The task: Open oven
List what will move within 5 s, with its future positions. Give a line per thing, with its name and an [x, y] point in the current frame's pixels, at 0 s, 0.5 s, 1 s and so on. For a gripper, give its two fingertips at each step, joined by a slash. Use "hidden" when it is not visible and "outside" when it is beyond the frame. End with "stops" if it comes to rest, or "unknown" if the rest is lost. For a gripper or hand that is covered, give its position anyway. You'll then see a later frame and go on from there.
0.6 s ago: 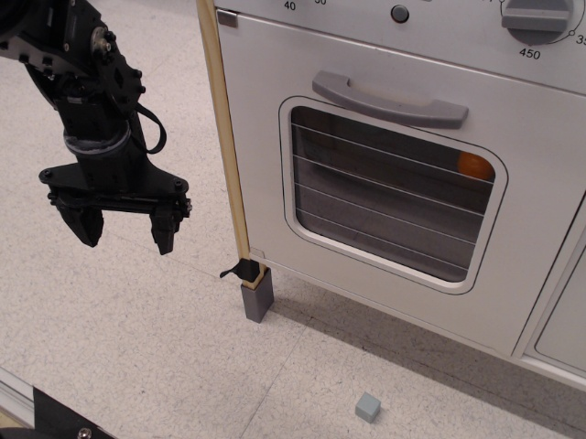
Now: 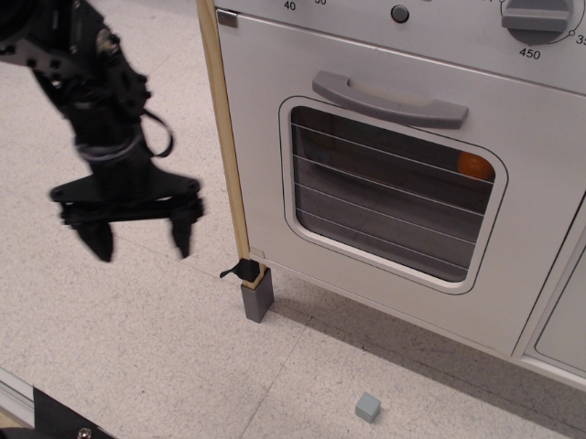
white oven door with window and gray handle: [396, 182] [396, 182] [396, 182] [396, 182] [396, 182] [394, 188] [384, 216] [376, 224] stops
black robot gripper: [106, 262]/[184, 257] [181, 223]/[244, 201] [256, 184]/[304, 144] [331, 146]/[364, 88] [347, 145]/[376, 84] [339, 159]/[371, 98] [309, 179]/[346, 117] [275, 189]/[323, 131] [285, 168]/[340, 110] [365, 130]/[421, 70] [428, 188]/[495, 146]

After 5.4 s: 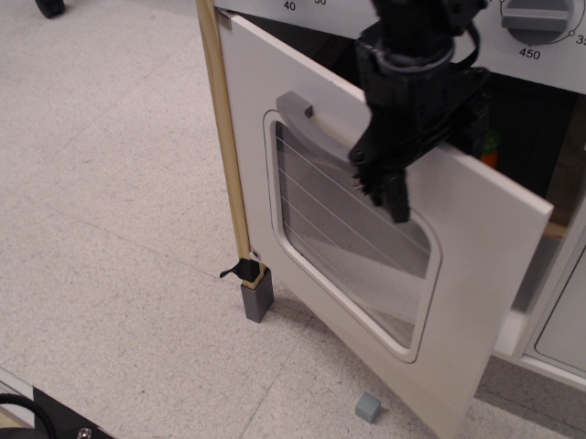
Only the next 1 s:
white oven door with window and gray handle: [368, 230] [326, 250] [251, 266]
black robot gripper: [402, 221]/[476, 160] [309, 247]/[399, 202] [168, 265]/[266, 255]

